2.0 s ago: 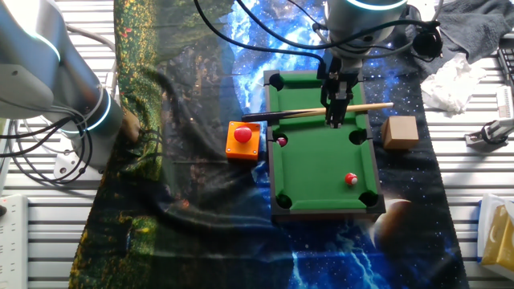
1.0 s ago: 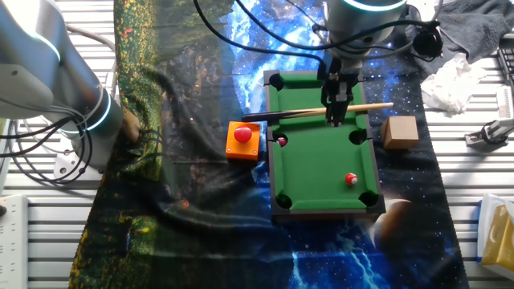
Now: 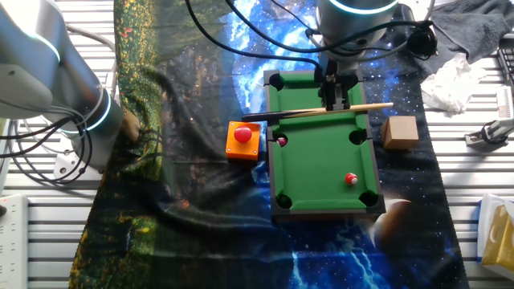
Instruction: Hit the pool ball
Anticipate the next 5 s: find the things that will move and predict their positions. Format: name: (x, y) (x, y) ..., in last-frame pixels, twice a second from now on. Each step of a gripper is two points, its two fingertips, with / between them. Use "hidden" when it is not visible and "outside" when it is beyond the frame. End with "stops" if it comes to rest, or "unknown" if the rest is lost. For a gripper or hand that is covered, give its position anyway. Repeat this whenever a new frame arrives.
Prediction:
gripper: (326, 104)/(326, 104) (326, 104)/(326, 104) (326, 103)/(326, 104) (325, 98)/(327, 108) (324, 92)/(329, 114) (324, 94)/(328, 112) (326, 103)/(326, 104) (326, 101)/(326, 102) (326, 87)/(330, 105) (324, 90)/(329, 113) (322, 95)/(327, 117)

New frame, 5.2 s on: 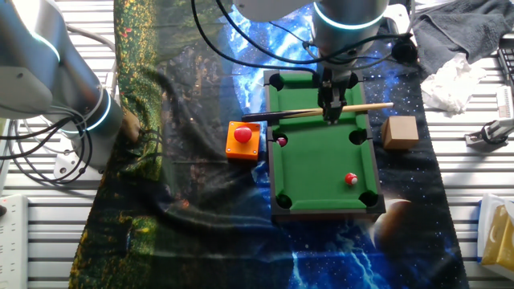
gripper: (322, 95)/(327, 118) (321, 103)/(323, 119) (320, 105)/(322, 119) (320, 109)/(322, 116) (323, 106)/(324, 111) (325, 101)/(325, 106) (326, 104)/(325, 109) (324, 102)/(323, 107) stops

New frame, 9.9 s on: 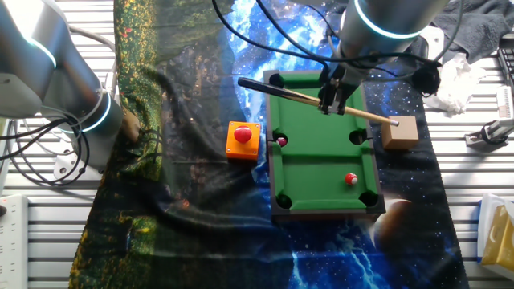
wooden pool cue with black handle: (317, 102) (316, 103) (315, 103) (315, 103) (315, 105) (314, 108) (315, 112) stops

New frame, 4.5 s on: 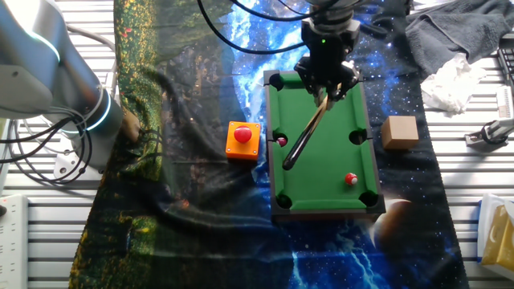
wooden pool cue with black handle: (318, 114) (318, 114) (318, 114) (317, 114) (316, 113) (315, 111) (316, 117) (322, 142) (327, 167) (334, 188) (338, 201)
gripper: (321, 104)/(327, 106) (321, 105)/(326, 106) (321, 105)/(327, 106) (321, 105)/(326, 107) (321, 104)/(326, 107) (321, 104)/(325, 107) (321, 105)/(325, 108) (321, 125)/(326, 129) (327, 159)/(333, 163) (340, 191)/(346, 194) (338, 193)/(345, 196)

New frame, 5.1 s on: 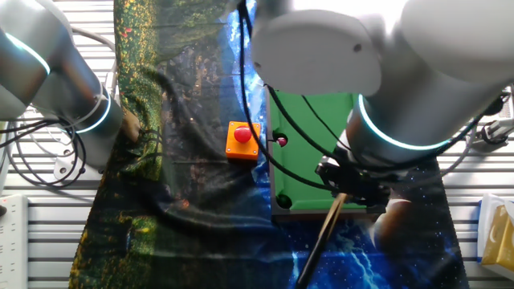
wooden pool cue with black handle: (339, 204) (336, 203) (334, 202) (331, 201) (332, 205) (330, 222) (323, 252) (316, 267) (316, 266) (316, 259) (316, 253)
gripper: (337, 193)/(343, 196) (338, 193)/(344, 197) (337, 192)/(342, 197) (338, 192)/(342, 198) (336, 195)/(341, 200) (329, 215)/(335, 219) (319, 251)/(326, 255) (317, 258)/(323, 262) (315, 257)/(322, 261) (316, 250)/(322, 254) (317, 243)/(323, 247)

